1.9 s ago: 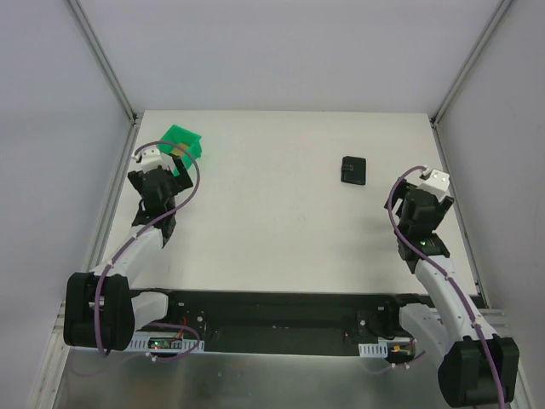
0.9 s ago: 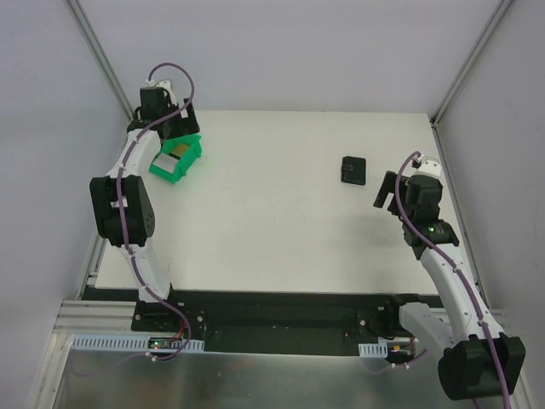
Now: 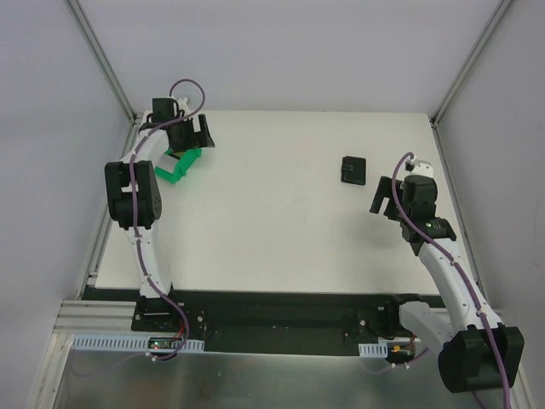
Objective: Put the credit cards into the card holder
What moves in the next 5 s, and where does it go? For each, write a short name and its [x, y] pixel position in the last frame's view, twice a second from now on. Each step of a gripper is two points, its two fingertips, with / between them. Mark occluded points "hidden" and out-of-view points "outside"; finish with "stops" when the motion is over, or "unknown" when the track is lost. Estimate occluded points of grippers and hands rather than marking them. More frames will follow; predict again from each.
green plastic bin with cards: [178, 155] [194, 160] [223, 170] [251, 177] [273, 180] [278, 176] stops
black card holder: [353, 170] [353, 170] [353, 170] [353, 170] [353, 170] [353, 170] [353, 170] [353, 171] [351, 174] [349, 183] [330, 232]
robot's left gripper: [193, 147]/[215, 143] [215, 155]/[235, 152] [251, 171]/[271, 169] [277, 173]/[298, 167] [301, 180]/[321, 173] [305, 172]/[325, 164] [290, 175]/[313, 169] [263, 175]/[287, 177] [247, 188]/[273, 192] [237, 194]/[264, 197] [200, 203]/[225, 194]
robot's right gripper: [376, 200]/[405, 207] [375, 201]/[404, 208] [373, 206]/[401, 213] [369, 209]/[397, 217] [365, 210]/[392, 218] [358, 202]/[384, 210] [354, 175]/[376, 185] [357, 168]/[373, 177] [360, 177]/[364, 179] [357, 187]/[357, 187] [335, 232]/[335, 231]

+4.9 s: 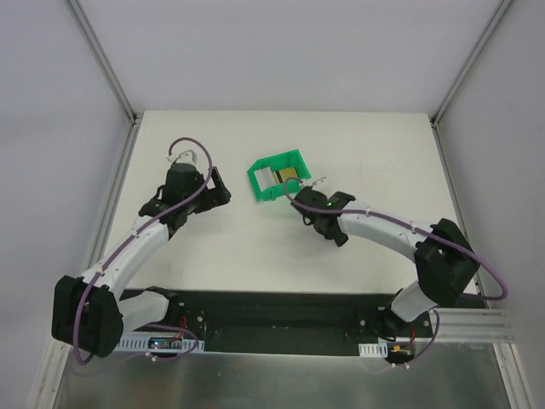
black card holder: [333, 231] [309, 238] [302, 240] [293, 240] [283, 240] [280, 240] [274, 238] [272, 236] [272, 237] [273, 244] [272, 246]
robot's left gripper: [204, 201]/[230, 193] [193, 209]/[219, 198] [220, 224]/[244, 220] [239, 236]/[260, 233] [242, 240]/[261, 236] [254, 235]/[270, 233] [265, 234]/[276, 232] [264, 234]/[269, 233] [266, 232]/[266, 232] [268, 239]/[268, 239] [268, 241]/[268, 241]
robot's right gripper: [342, 229]/[342, 229] [289, 249]/[301, 242] [311, 249]/[326, 246] [303, 249]/[316, 249] [282, 260]/[294, 257] [286, 245]/[297, 246] [280, 241]/[287, 242] [277, 239]/[282, 240] [277, 240]/[284, 242] [286, 241]/[294, 240] [279, 240]/[285, 238]

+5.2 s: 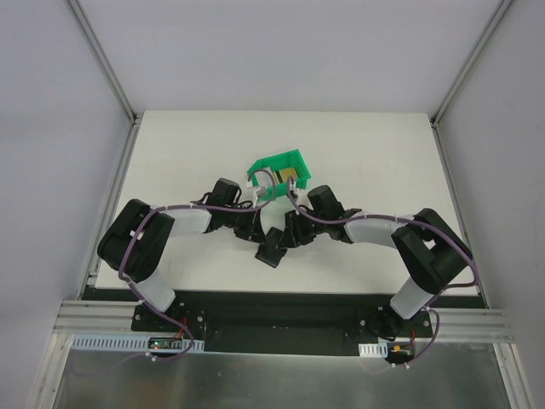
robot's left gripper: [268, 241]/[268, 241] [267, 242]/[267, 242] [266, 241]/[266, 241] [263, 240]/[263, 240] [263, 241]/[263, 241] [255, 239]/[257, 239] [239, 240]/[256, 237] [212, 222]/[238, 219] [207, 228]/[234, 225] stops
robot's right gripper: [279, 245]/[284, 243] [275, 251]/[278, 249] [272, 253]/[272, 253] [271, 254]/[271, 254] [275, 270]/[275, 270] [286, 280]/[288, 278] [275, 249]/[287, 249] [264, 232]/[294, 232] [262, 241]/[288, 245] [264, 253]/[285, 258] [269, 256]/[284, 260]

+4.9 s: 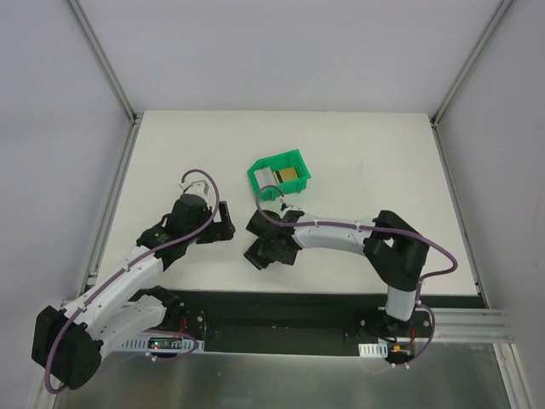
black card holder: [262, 250] [265, 251] [267, 252] [271, 254] [269, 251] [264, 247] [274, 248] [284, 249] stops
robot's left gripper: [206, 230]/[234, 228] [208, 232]/[235, 229] [211, 234]/[238, 232] [220, 236]/[247, 240] [235, 234]/[262, 239] [217, 238]/[245, 237] [226, 242]/[253, 241] [245, 243]/[263, 243] [256, 248]/[265, 248] stops
robot's right gripper: [268, 255]/[283, 260] [277, 255]/[290, 258] [282, 252]/[288, 253] [295, 257]/[295, 257] [281, 242]/[281, 242] [269, 238]/[269, 238] [315, 247]/[315, 247] [320, 250]/[320, 250] [317, 248]/[320, 249] [303, 237]/[307, 237] [293, 250]/[293, 250]

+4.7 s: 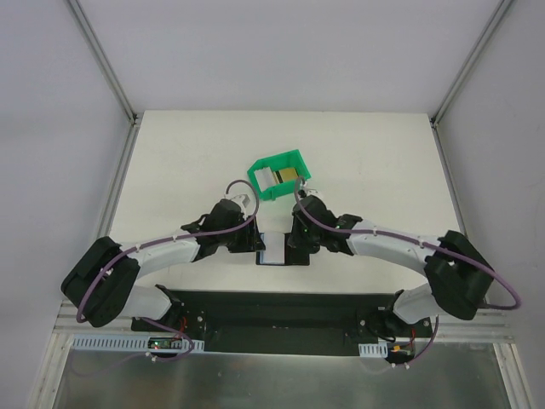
robot's left gripper: [255, 247]/[265, 247] [253, 249]/[265, 248] [247, 256]/[261, 255] [259, 252]/[266, 251] [263, 243]/[270, 242] [266, 243]/[269, 243] [270, 242]/[270, 242] [280, 242]/[280, 242] [266, 250]/[266, 250] [267, 243]/[267, 243] [267, 244]/[267, 244]
robot's right gripper: [289, 242]/[290, 242] [293, 251]/[293, 251] [288, 256]/[288, 256] [288, 256]/[288, 256] [288, 256]/[288, 256] [288, 256]/[288, 256] [288, 256]/[288, 256] [293, 253]/[294, 254] [310, 242]/[313, 242] [278, 240]/[281, 240] [274, 241]/[277, 241]

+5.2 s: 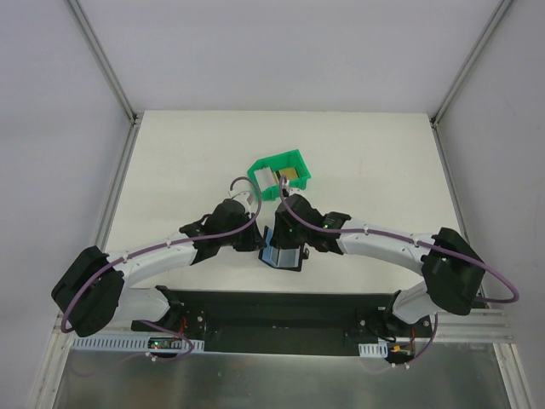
black card holder: [281, 251] [280, 251] [278, 251] [278, 251] [277, 254] [276, 257] [275, 259] [273, 258] [273, 258] [273, 258] [269, 253]
robot's left gripper: [266, 244]/[266, 244] [264, 245]/[264, 245] [264, 244]/[264, 244] [264, 245]/[264, 245] [262, 246]/[262, 246] [259, 250]/[259, 250] [254, 255]/[254, 255] [254, 253]/[257, 253] [256, 248]/[256, 248] [253, 249]/[253, 249] [247, 245]/[247, 245]
robot's right gripper: [271, 243]/[274, 243] [269, 247]/[272, 246] [266, 246]/[270, 246] [269, 248]/[273, 248] [277, 248]/[280, 248] [296, 257]/[300, 257] [279, 247]/[285, 247] [277, 259]/[282, 259] [275, 258]/[280, 258] [274, 256]/[282, 255] [270, 199]/[291, 196]

